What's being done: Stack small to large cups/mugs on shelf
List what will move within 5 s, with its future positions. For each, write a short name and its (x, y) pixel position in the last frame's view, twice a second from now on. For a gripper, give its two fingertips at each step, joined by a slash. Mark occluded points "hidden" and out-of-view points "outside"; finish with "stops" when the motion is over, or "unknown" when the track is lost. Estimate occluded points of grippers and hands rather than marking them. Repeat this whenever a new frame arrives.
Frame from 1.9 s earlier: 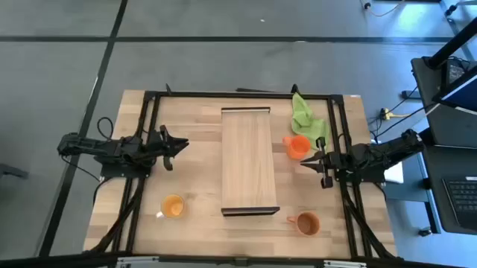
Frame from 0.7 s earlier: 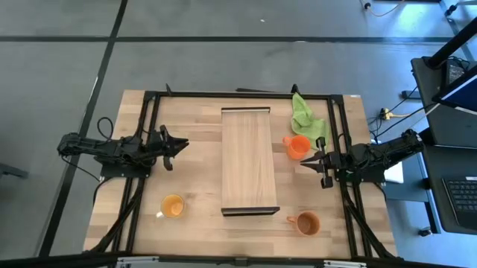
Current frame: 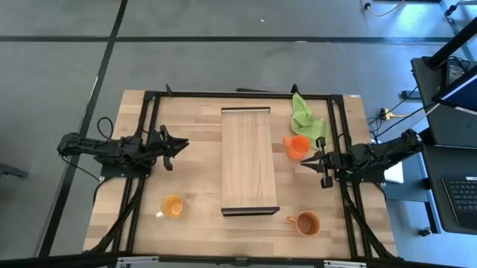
robot's left gripper: (189, 141)/(189, 143) (189, 141)/(189, 143) (189, 141)/(189, 144) (188, 142)/(188, 143) (185, 131)/(185, 133) (173, 120)/(173, 121) (171, 155)/(171, 156) (184, 152)/(184, 153) (190, 129)/(190, 130) (193, 130)/(193, 131) (190, 134)/(190, 135)
robot's right gripper: (301, 164)/(300, 162) (300, 163)/(300, 161) (304, 158)/(304, 156) (304, 158)/(304, 156) (304, 157)/(304, 155) (305, 156)/(305, 154) (311, 144)/(311, 143) (311, 144)/(311, 142) (336, 123)/(336, 121) (322, 108)/(322, 106) (330, 113)/(330, 113)

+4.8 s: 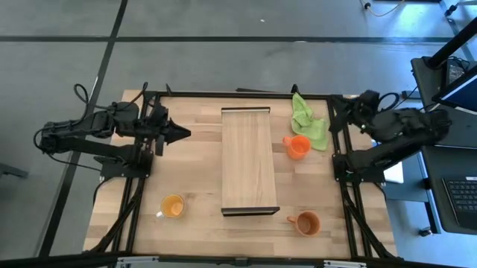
orange mug: (297, 147) (297, 147) (297, 147) (297, 147) (297, 147) (297, 147) (296, 145) (285, 141) (269, 135) (253, 130) (246, 127)
robot's left gripper: (191, 133)/(191, 134) (189, 137)/(189, 138) (186, 139)/(187, 140) stops
robot's right gripper: (328, 97)/(329, 96) (323, 137)/(323, 137) (321, 151)/(321, 151) (312, 143)/(313, 143) (307, 141)/(315, 141) (304, 147)/(311, 147) (307, 146)/(308, 146) (310, 129)/(310, 128) (271, 115)/(271, 114) (255, 120)/(256, 119) (256, 119)/(257, 118)

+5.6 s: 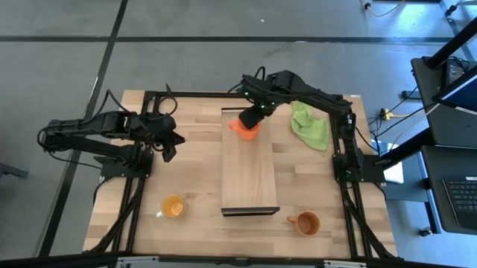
brown mug: (306, 223) (306, 223) (306, 223) (306, 223) (306, 223) (307, 223) (308, 224) (308, 224) (308, 222) (307, 212) (296, 185)
robot's left gripper: (185, 140)/(185, 141) (182, 156)/(183, 157) (187, 171)/(187, 172) (184, 174)/(184, 175) (184, 174)/(184, 175) (185, 173)/(185, 174) (185, 172)/(185, 173) (185, 171)/(185, 172) (186, 171)/(186, 172) (186, 170)/(186, 171) (188, 167)/(188, 168)
robot's right gripper: (256, 116)/(259, 113) (268, 130)/(271, 127) (308, 185)/(311, 182) (310, 216)/(314, 214) (315, 222)/(319, 221) (310, 223)/(318, 221) (321, 219)/(329, 217) (317, 221)/(325, 218) (317, 223)/(319, 222) (323, 211)/(324, 211) (306, 181)/(308, 180)

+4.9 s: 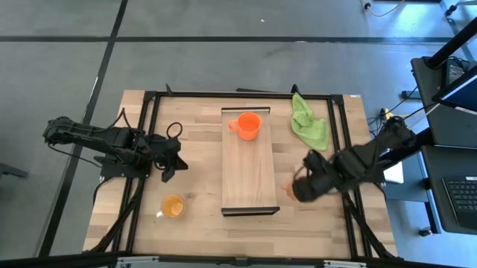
brown mug: (299, 190) (285, 164) (275, 152) (267, 149) (262, 151) (259, 151) (255, 148) (254, 147) (255, 149) (255, 150) (254, 153)
robot's left gripper: (188, 167)/(188, 168) (188, 166)/(188, 167) (189, 163)/(189, 164) (192, 154)/(193, 155) (192, 152)/(193, 153) (192, 152)/(193, 152) (191, 153)/(192, 154) (197, 148)/(197, 149) (199, 158)/(200, 158) (204, 158)/(205, 159) (206, 157)/(206, 158)
robot's right gripper: (311, 187)/(312, 186) (293, 158)/(294, 157) (283, 145)/(284, 145) (271, 143)/(272, 142) (264, 143)/(264, 141) (261, 146)/(261, 145) (257, 139)/(258, 138) (258, 139)/(258, 138) (260, 142)/(261, 141) (260, 143)/(260, 142) (257, 150)/(257, 149)

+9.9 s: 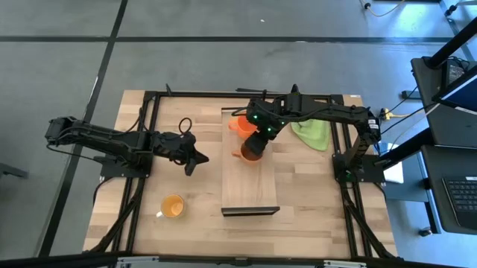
robot's left gripper: (208, 159)/(209, 160) (208, 160)/(208, 160) (207, 161)/(208, 162) (207, 161)/(208, 162) (207, 161)/(208, 162) (207, 162)/(208, 163) (207, 162)/(208, 163) (207, 162)/(208, 163) (184, 172)/(184, 173) (158, 180)/(158, 184) (157, 186)/(158, 190)
robot's right gripper: (254, 144)/(257, 141) (253, 143)/(255, 140) (250, 144)/(253, 141) (252, 135)/(255, 132) (269, 146)/(269, 145) (266, 146)/(266, 146) (259, 147)/(259, 147) (274, 143)/(274, 143) (274, 159)/(274, 159) (273, 171)/(277, 165) (289, 192)/(291, 190)

